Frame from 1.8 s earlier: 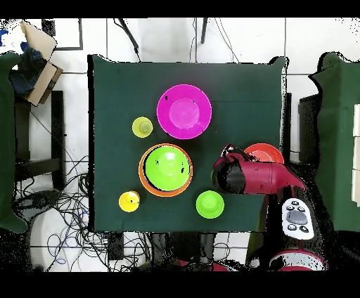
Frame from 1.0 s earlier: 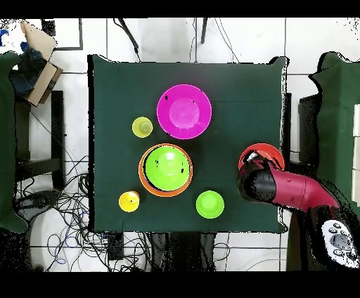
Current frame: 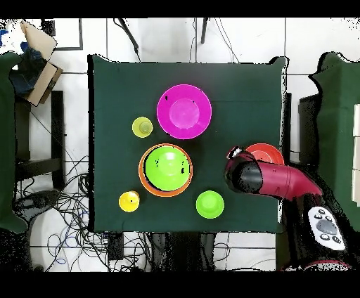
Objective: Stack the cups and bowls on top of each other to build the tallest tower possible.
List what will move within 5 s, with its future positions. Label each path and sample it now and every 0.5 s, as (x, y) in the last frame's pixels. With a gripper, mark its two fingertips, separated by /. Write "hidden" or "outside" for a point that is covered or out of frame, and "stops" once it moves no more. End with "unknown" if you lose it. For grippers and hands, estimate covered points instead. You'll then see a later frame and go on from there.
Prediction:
red bowl: (262, 166) (262, 166) (262, 166) (262, 166) (262, 166) (262, 166) (264, 167) (264, 167) (270, 168) (269, 173) (256, 182)
gripper: (240, 149)/(248, 156) (230, 156)/(239, 161) (228, 157)/(238, 162) (232, 157)/(242, 161) (240, 154)/(250, 158) (240, 153)/(249, 157) (243, 156)/(252, 160) (242, 157)/(252, 162) (250, 159)/(250, 160) (251, 160)/(251, 160) (246, 163)/(246, 163)

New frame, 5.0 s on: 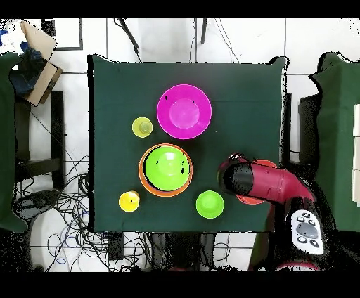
red bowl: (256, 182) (242, 182) (238, 179) (235, 169) (221, 164) (204, 161) (191, 159) (182, 160) (170, 162) (154, 167) (148, 173)
gripper: (245, 162)/(245, 162) (227, 161)/(227, 161) (226, 159)/(226, 159) (226, 146)/(226, 146) (213, 135)/(213, 135) (193, 134)/(193, 134) (179, 130)/(179, 130) (170, 134)/(170, 134) (159, 139)/(159, 139) (146, 143)/(146, 143) (144, 149)/(144, 149)

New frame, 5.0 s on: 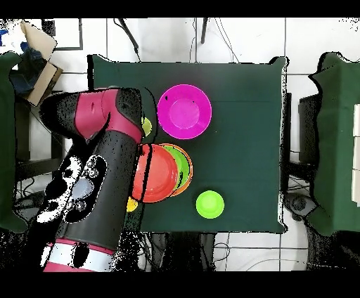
red bowl: (148, 173) (155, 175) (160, 177) (164, 173) (168, 165) (168, 161) (169, 164) (171, 169) (172, 172) stops
gripper: (144, 149)/(144, 149) (153, 152)/(153, 152) (159, 152)/(159, 152) (160, 150)/(160, 150) (162, 139)/(162, 139) (163, 138)/(163, 138) (163, 140)/(163, 140) (166, 145)/(166, 145) (167, 149)/(167, 149) (166, 149)/(166, 149) (164, 148)/(164, 148)

